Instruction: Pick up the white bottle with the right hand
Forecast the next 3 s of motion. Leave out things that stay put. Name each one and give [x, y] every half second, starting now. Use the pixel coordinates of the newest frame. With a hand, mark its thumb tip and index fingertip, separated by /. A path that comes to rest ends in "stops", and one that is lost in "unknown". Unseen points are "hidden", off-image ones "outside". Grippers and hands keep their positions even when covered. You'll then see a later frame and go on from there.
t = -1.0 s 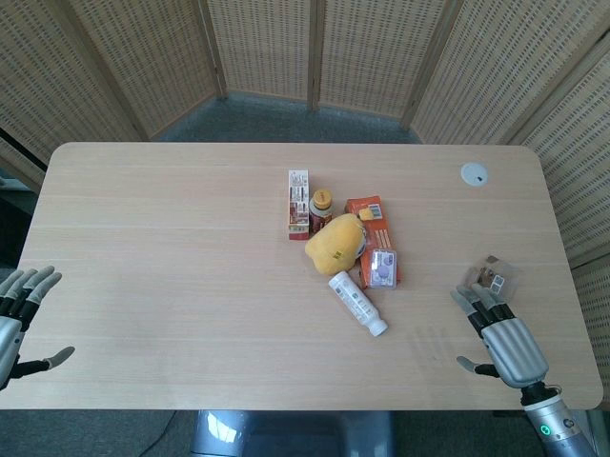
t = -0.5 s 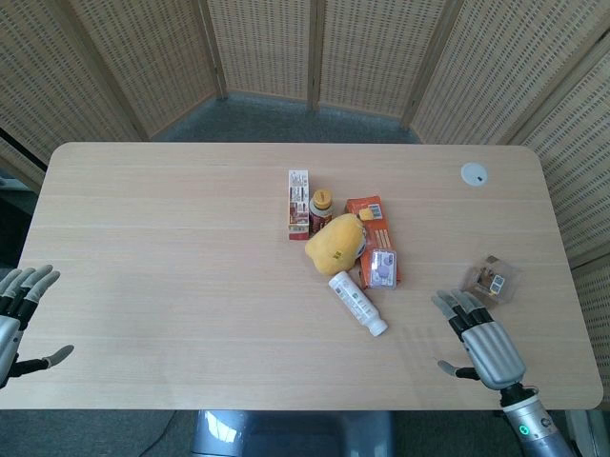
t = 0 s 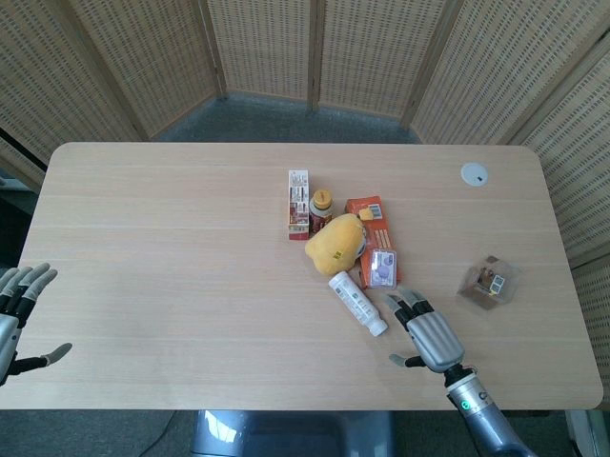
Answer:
white bottle: [357, 303] [357, 303] [357, 303] [352, 305] [349, 305] [349, 308] [335, 303]
orange box: [373, 242] [372, 241] [372, 239] [370, 229] stops
right robot hand: [390, 356]/[383, 295] [377, 356]/[369, 299] [372, 339]/[373, 285] [361, 345]/[371, 295] [348, 336]/[355, 286] [350, 335]/[353, 294] [338, 330]/[339, 292]

